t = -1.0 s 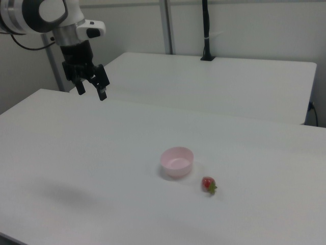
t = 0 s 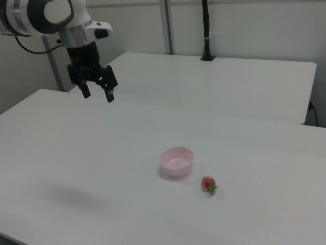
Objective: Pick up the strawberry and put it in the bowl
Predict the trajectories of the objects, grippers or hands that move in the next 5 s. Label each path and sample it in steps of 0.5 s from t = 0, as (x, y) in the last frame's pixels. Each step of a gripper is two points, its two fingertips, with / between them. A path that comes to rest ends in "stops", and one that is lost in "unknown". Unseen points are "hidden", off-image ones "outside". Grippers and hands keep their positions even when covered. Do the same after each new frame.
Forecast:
red strawberry: (209, 185) (209, 185) (209, 185) (209, 185) (209, 185) (209, 184) (203, 177) (180, 152) (176, 158) (171, 164) (171, 164)
gripper: (110, 101)/(89, 98) (136, 103)/(110, 103) (190, 131)/(163, 131) (220, 164)/(192, 168) (222, 177)/(196, 181) (216, 181)/(203, 183) (213, 175)/(203, 177) (187, 149)/(178, 150) (177, 149)/(170, 149) (186, 144)/(165, 144) (159, 116)/(136, 113)

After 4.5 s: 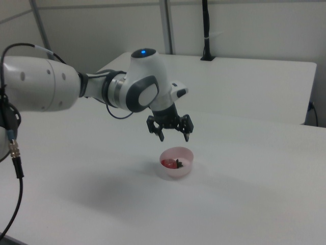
gripper: (186, 142)/(164, 142) (157, 114)/(133, 111) (110, 97)/(87, 92) (102, 94)/(80, 90) (110, 92)/(86, 89) stops

